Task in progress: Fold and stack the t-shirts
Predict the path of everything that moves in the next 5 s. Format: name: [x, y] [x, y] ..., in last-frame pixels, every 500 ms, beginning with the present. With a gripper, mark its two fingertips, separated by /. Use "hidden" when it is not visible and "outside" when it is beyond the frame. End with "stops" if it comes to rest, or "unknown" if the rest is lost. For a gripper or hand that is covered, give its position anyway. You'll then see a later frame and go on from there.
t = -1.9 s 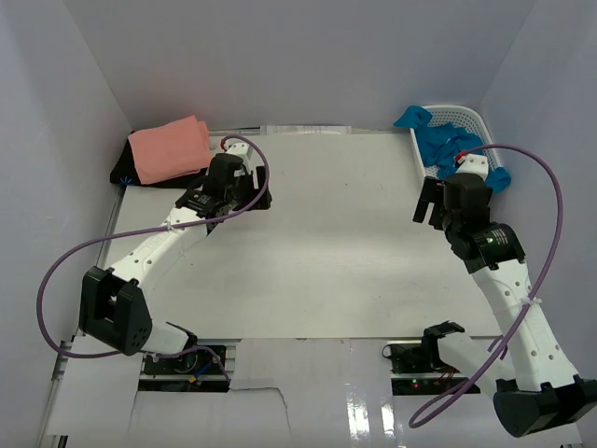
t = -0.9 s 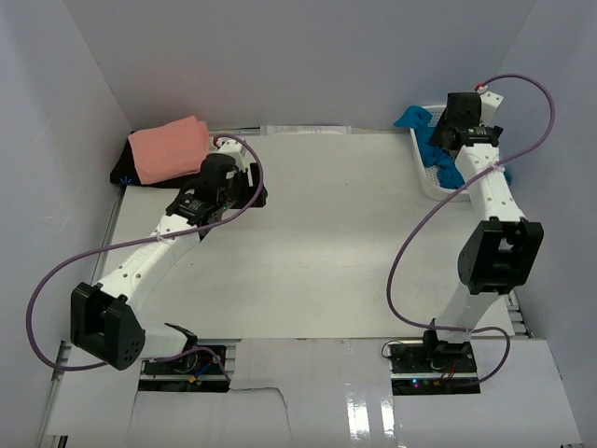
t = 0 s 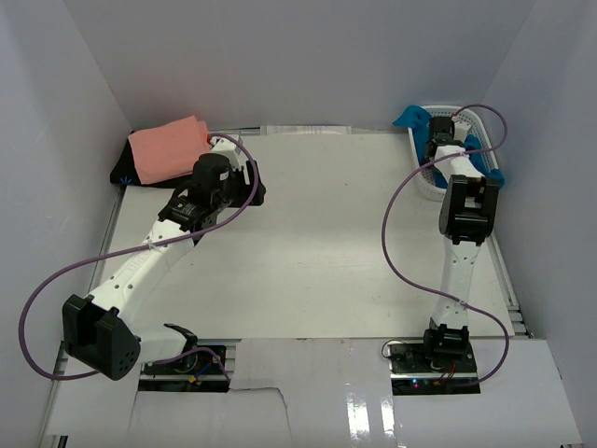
teal t-shirt: [448, 151] [441, 129] [382, 129] [340, 202] [334, 241] [334, 241] [334, 241] [334, 241] [335, 241] [326, 240] [312, 239]
robot's left gripper: [240, 188]/[264, 189] [242, 190]/[266, 190] [241, 191]/[266, 192] [226, 190]/[252, 188] [238, 201]/[262, 200] [204, 213]/[224, 202] [190, 226]/[205, 208] [178, 232]/[192, 212] [172, 232]/[185, 211] [172, 231]/[185, 210] [177, 226]/[190, 208]
robot's right gripper: [438, 168]/[459, 176] [455, 134]/[456, 135] [416, 75]/[418, 76] [373, 215]/[399, 220] [343, 232]/[371, 227] [307, 228]/[330, 221] [262, 236]/[285, 218] [245, 237]/[265, 219] [245, 251]/[263, 233] [251, 240]/[251, 240] [368, 102]/[368, 102]

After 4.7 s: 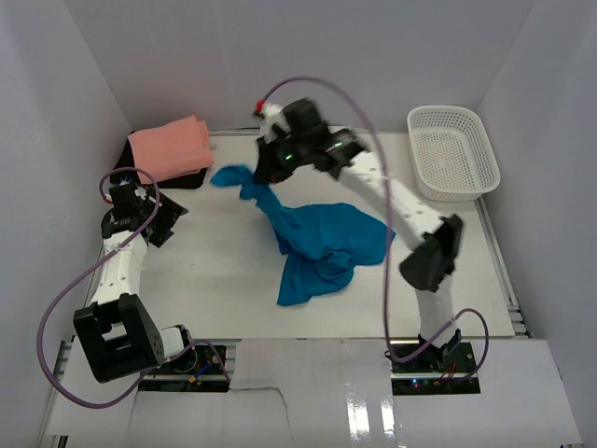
teal t-shirt: [316, 239] [307, 239] [299, 240] [296, 239] [299, 239] [300, 238] [300, 238] [300, 238] [301, 236] stops
robot's left gripper: [172, 231]/[186, 210] [200, 227]/[215, 212] [231, 221]/[250, 213] [272, 247]/[294, 258] [264, 250]/[286, 263] [247, 236]/[272, 243] [249, 238]/[274, 245] [249, 238]/[274, 245] [263, 244]/[284, 255] [287, 252]/[304, 268] [297, 261]/[312, 279]
robot's right gripper: [257, 178]/[257, 178] [336, 174]/[363, 174] [323, 208]/[351, 201] [333, 217]/[357, 212] [314, 198]/[332, 195] [296, 202]/[309, 199] [301, 200]/[311, 197] [308, 203]/[309, 202] [323, 178]/[323, 178] [362, 160]/[362, 160] [366, 159]/[366, 159]

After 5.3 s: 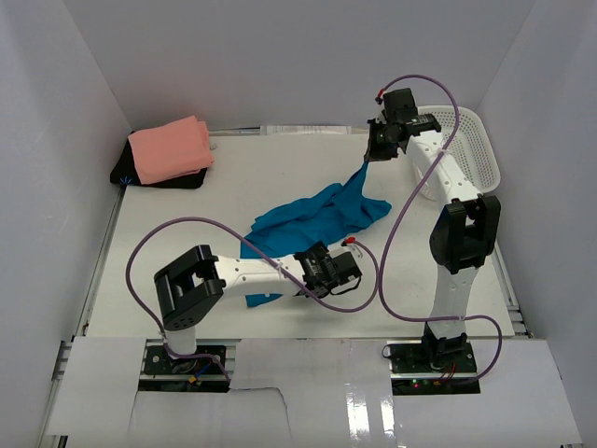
teal t-shirt: [304, 234] [304, 234] [304, 234] [304, 234] [306, 233] [303, 207] [336, 213] [365, 234] [350, 270] [312, 268] [303, 239]
robot's left gripper: [299, 263]/[313, 281] [304, 265]/[311, 276] [306, 264]/[310, 270] [309, 270]/[309, 270] [304, 247]/[304, 247] [253, 159]/[253, 159] [206, 157]/[206, 157] [140, 160]/[140, 160] [152, 160]/[152, 160] [220, 168]/[220, 168] [223, 151]/[223, 151]
robot's right gripper: [367, 159]/[367, 159] [367, 163]/[367, 163] [367, 164]/[367, 164] [367, 163]/[367, 163] [374, 155]/[374, 155] [418, 121]/[418, 121] [462, 141]/[462, 141] [544, 173]/[544, 173] [514, 160]/[514, 160] [406, 153]/[406, 153] [384, 121]/[384, 121]

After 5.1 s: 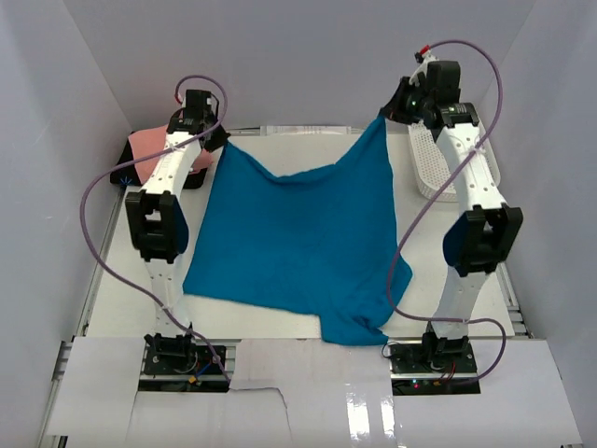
teal t-shirt: [302, 236] [300, 141] [301, 125] [306, 182] [301, 214] [305, 226] [306, 228] [305, 226] [304, 224] [302, 221] [301, 219]
robot's left gripper: [225, 143]/[225, 143] [184, 113]/[184, 113] [179, 92]/[179, 92] [199, 173]/[199, 173] [214, 245]/[214, 245] [212, 274]/[212, 274] [203, 273]/[203, 273] [201, 265]/[201, 265] [199, 251]/[199, 251] [198, 245]/[198, 245] [197, 244]/[197, 244]
robot's right gripper: [383, 112]/[383, 112] [402, 57]/[402, 57] [434, 67]/[434, 67] [415, 170]/[415, 170] [401, 267]/[401, 267] [412, 283]/[412, 283] [421, 278]/[421, 278] [419, 260]/[419, 260] [411, 237]/[411, 237] [393, 218]/[393, 218] [392, 204]/[392, 204]

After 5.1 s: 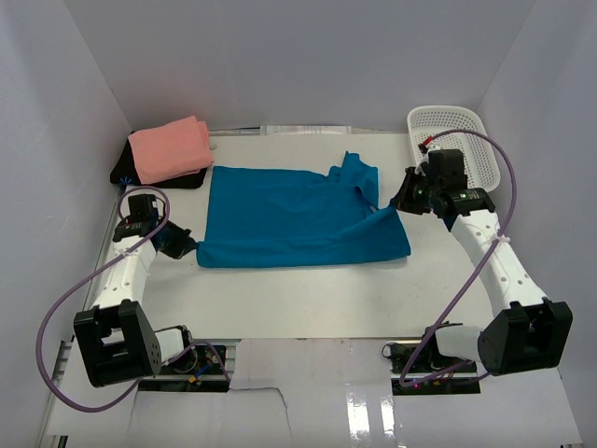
teal t-shirt: [300, 218] [299, 218] [298, 217] [297, 215] [296, 213] [298, 191] [315, 188] [327, 218] [312, 244] [294, 216] [298, 186]
robot's left gripper: [197, 244]/[197, 244] [194, 244]/[194, 244] [192, 243]/[192, 243] [191, 239]/[191, 239] [190, 231]/[190, 231] [183, 185]/[183, 185] [157, 137]/[157, 137] [97, 121]/[97, 121] [110, 131]/[110, 131] [141, 133]/[141, 133] [155, 110]/[155, 110]
robot's right gripper: [392, 203]/[392, 203] [381, 204]/[381, 204] [381, 204]/[381, 204] [383, 199]/[383, 199] [382, 194]/[382, 194] [391, 144]/[391, 144] [458, 128]/[458, 128] [565, 163]/[565, 163] [521, 124]/[521, 124] [432, 111]/[432, 111] [411, 71]/[411, 71]

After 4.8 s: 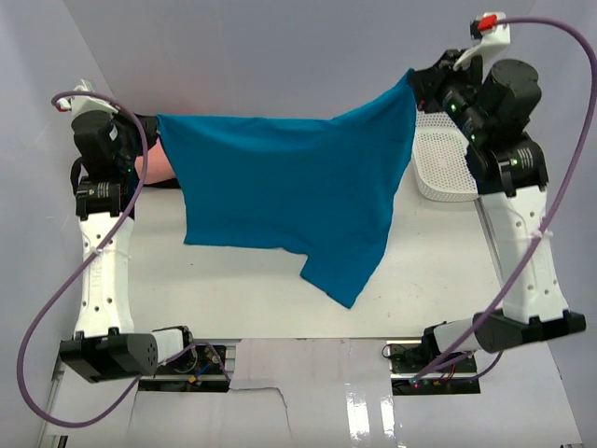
teal t-shirt: [297, 184] [300, 189] [304, 195] [299, 220] [288, 254] [294, 238] [291, 229] [289, 220] stops
robot's left gripper: [153, 117]/[153, 117] [150, 102]/[150, 102] [123, 134]/[123, 134] [88, 161]/[88, 161] [137, 167]/[137, 167] [173, 161]/[173, 161] [191, 168]/[191, 168] [190, 155]/[190, 155] [204, 152]/[204, 152] stops
robot's right gripper: [412, 73]/[412, 73] [424, 78]/[424, 78] [468, 119]/[468, 119] [550, 150]/[550, 150] [451, 157]/[451, 157] [401, 131]/[401, 131] [371, 132]/[371, 132] [361, 141]/[361, 141] [382, 140]/[382, 140] [384, 144]/[384, 144] [387, 154]/[387, 154]

